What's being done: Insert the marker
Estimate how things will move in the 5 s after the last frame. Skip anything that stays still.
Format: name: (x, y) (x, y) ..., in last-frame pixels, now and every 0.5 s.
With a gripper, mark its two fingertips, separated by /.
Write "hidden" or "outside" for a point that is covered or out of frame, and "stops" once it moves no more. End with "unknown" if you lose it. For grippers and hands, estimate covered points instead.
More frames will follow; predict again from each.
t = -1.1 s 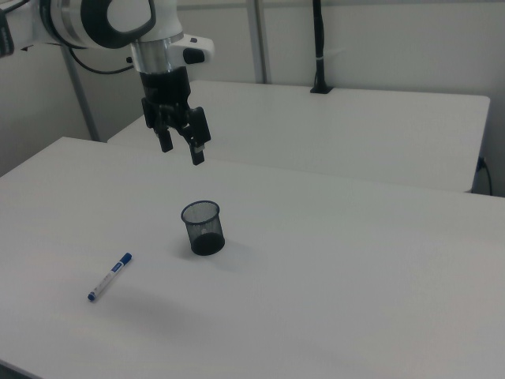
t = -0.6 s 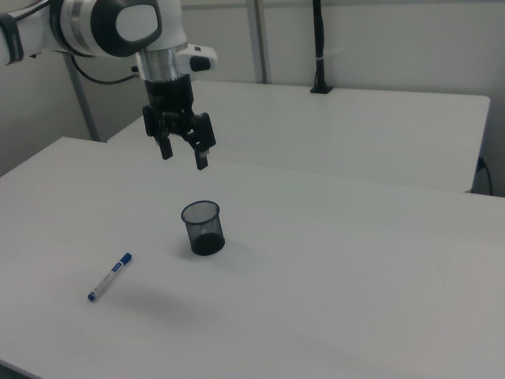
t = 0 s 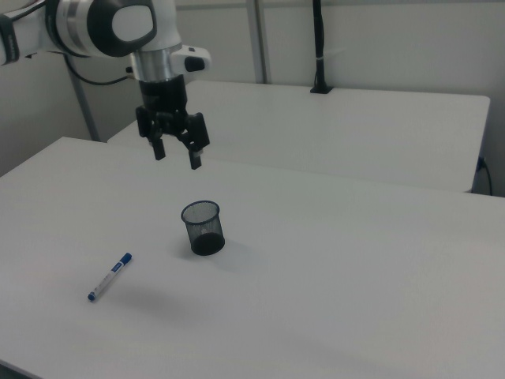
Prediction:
blue and white marker: (110, 277) (110, 277) (110, 277) (110, 277) (109, 277) (107, 277) (123, 251) (148, 211) (173, 172) (190, 168) (203, 186)
gripper: (197, 167)/(164, 159) (149, 205)/(115, 200) (141, 233)/(115, 231) (136, 245)/(113, 243) (127, 263)/(110, 261) (121, 264)/(115, 263) (121, 250)/(116, 250) (136, 188)/(131, 187) (185, 140)/(179, 138) (213, 149)/(208, 147) (219, 169)/(214, 167)

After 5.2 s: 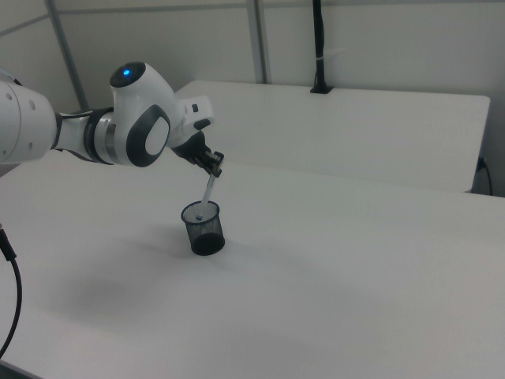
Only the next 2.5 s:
blue and white marker: (208, 193) (209, 207) (208, 212) (206, 217) stops
gripper: (219, 174)/(214, 172) (225, 177)/(217, 174) (229, 172)/(210, 165) (203, 172)/(180, 163) (177, 164)/(149, 154) (181, 164)/(152, 153)

